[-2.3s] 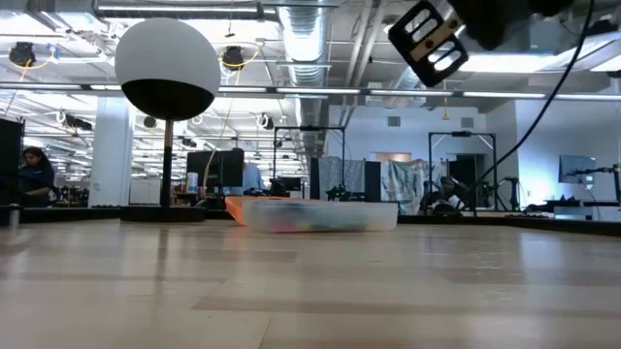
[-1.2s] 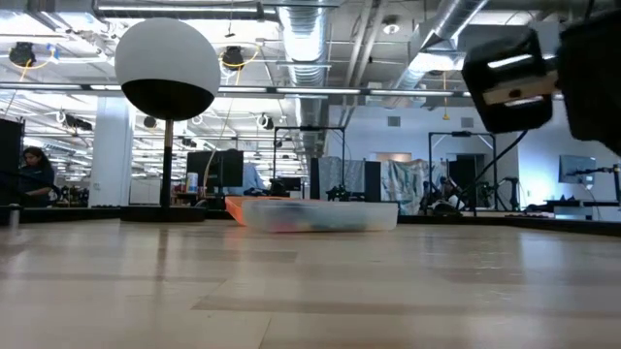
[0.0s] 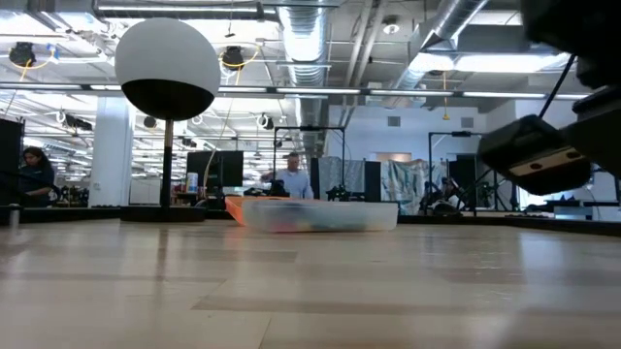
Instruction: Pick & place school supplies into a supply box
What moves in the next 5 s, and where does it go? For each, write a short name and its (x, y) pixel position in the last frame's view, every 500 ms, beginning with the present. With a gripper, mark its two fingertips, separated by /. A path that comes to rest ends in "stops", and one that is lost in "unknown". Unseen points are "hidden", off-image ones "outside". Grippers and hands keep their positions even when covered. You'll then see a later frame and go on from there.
red marker: hidden (612, 299) (504, 191) (374, 148) (358, 158) (345, 172) (346, 178) hidden hidden hidden hidden
robot's left gripper: outside outside outside outside outside outside outside (262, 2)/outside (268, 1)/outside (266, 1)/outside outside
robot's right gripper: outside outside (468, 184)/(468, 184) (366, 147)/(366, 147) (349, 152)/(349, 152) (339, 173)/(338, 173) (339, 178)/(339, 177) (338, 184)/(337, 181) (327, 204)/(329, 203) (324, 203)/(325, 203) (338, 211)/(336, 211)

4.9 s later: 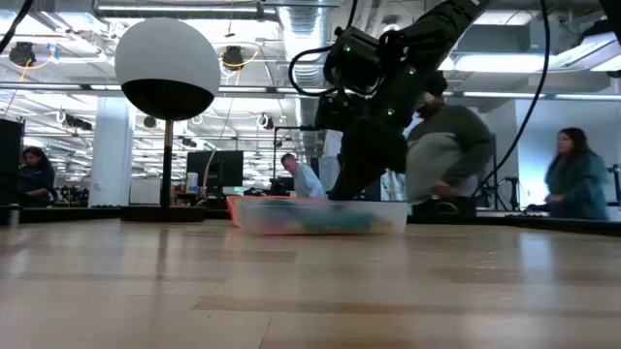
translucent supply box with orange lid: (318, 216) (315, 220) (311, 223) (318, 225) (327, 227) stops
robot's left gripper: (265, 0)/outside outside (242, 9)/(254, 7) outside outside (178, 26)/(177, 31) (178, 97)/(178, 94) (195, 156)/(199, 154) (184, 193)/(188, 193) (173, 199)/(177, 199) (162, 200)/(164, 200)
robot's right gripper: (333, 209)/(332, 209) (349, 213)/(342, 212) (386, 216)/(368, 216) (428, 214)/(403, 214) (430, 201)/(406, 202) (392, 92)/(383, 101) (438, 63)/(435, 76) (534, 115)/(534, 129) (520, 178)/(526, 185) (564, 234)/(565, 237) (519, 247)/(523, 248)

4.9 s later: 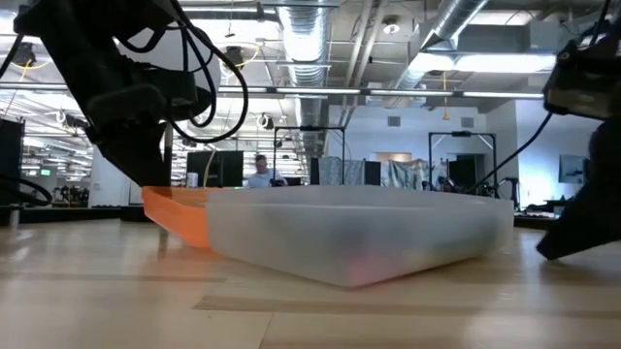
translucent supply box with orange lid: (332, 229) (318, 231) (287, 230) (273, 230) (269, 230) (264, 230) (262, 230) (262, 230) (265, 229) (280, 220) (297, 207)
robot's left gripper: (166, 200)/(169, 199) (140, 202)/(141, 200) (96, 196)/(97, 191) (44, 238)/(43, 232) (43, 236)/(44, 225) (17, 247)/(10, 239) (34, 249)/(19, 253) (61, 257)/(35, 265) (97, 256)/(75, 263) (124, 244)/(108, 247) (134, 207)/(120, 203)
robot's right gripper: (533, 249)/(536, 250) (488, 245)/(493, 243) (456, 244)/(463, 241) (445, 247)/(451, 242) (432, 250)/(434, 244) (433, 249)/(432, 244) (470, 266)/(463, 261) (503, 278)/(484, 272) (543, 285)/(493, 275) (532, 284)/(488, 272) (530, 284)/(487, 271)

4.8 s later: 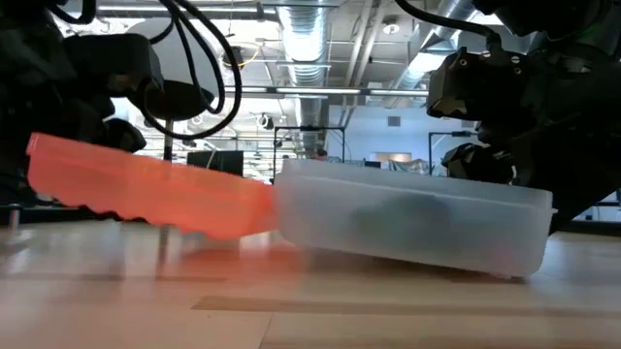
translucent supply box with orange lid: (296, 207) (299, 207) (307, 200) (324, 184) (351, 179) (347, 176) (340, 176) (336, 173) (349, 177) (366, 208) (366, 208)
robot's left gripper: (132, 216)/(117, 214) (130, 198)/(113, 193) (139, 185)/(121, 177) (172, 153)/(158, 141) (224, 111)/(217, 94) (264, 93)/(264, 76) (268, 102)/(266, 85) (277, 101)/(275, 76) (272, 108)/(270, 82) (267, 113)/(266, 87) (256, 120)/(254, 93)
robot's right gripper: (531, 284)/(487, 272) (531, 285)/(486, 271) (532, 286)/(485, 271) (525, 283)/(480, 269) (521, 281)/(478, 267) (495, 271)/(460, 261) (481, 267)/(449, 259) (448, 250)/(425, 247) (470, 257)/(449, 254) (447, 140)/(429, 158) (403, 180)/(392, 195)

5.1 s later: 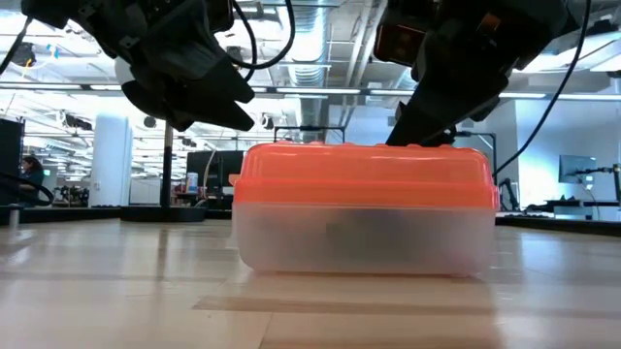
translucent supply box with orange lid: (366, 208) (361, 208) (356, 208) (348, 208) (341, 208) (337, 208) (344, 208) (354, 208) (354, 208) (352, 208) (348, 207)
robot's left gripper: (254, 122)/(253, 96) (254, 121)/(254, 92) (252, 114)/(251, 81) (257, 116)/(261, 90) (260, 132)/(267, 114) (258, 138)/(263, 127) (264, 188)/(268, 185) (266, 184)/(272, 182) (268, 186)/(273, 184) (271, 189)/(277, 187) (270, 191)/(275, 189)
robot's right gripper: (403, 182)/(392, 196) (404, 189)/(393, 201) (384, 190)/(381, 201) (364, 194)/(372, 203) (354, 192)/(362, 199) (397, 160)/(393, 163) (432, 196)/(425, 195) (413, 190)/(408, 190) (415, 194)/(408, 192) (415, 209)/(408, 207) (403, 208)/(397, 206)

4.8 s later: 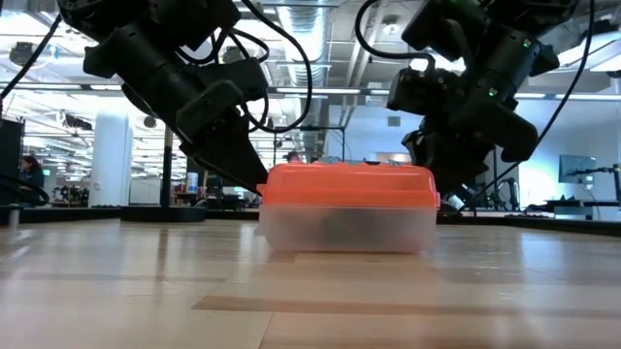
robot's left gripper: (270, 191)/(276, 188) (270, 191)/(275, 188) (271, 191)/(277, 188) (271, 192)/(277, 189) (266, 197)/(273, 194) (259, 203)/(266, 198) (260, 197)/(269, 188) (288, 82)/(296, 53) outside outside outside
robot's right gripper: (409, 210)/(403, 208) (400, 205)/(394, 204) (394, 206)/(389, 204) (393, 217)/(388, 215) (416, 231)/(411, 229) (428, 236)/(425, 234) (418, 197)/(416, 197) (428, 86)/(426, 93) outside outside/(495, 9) outside/(502, 10)

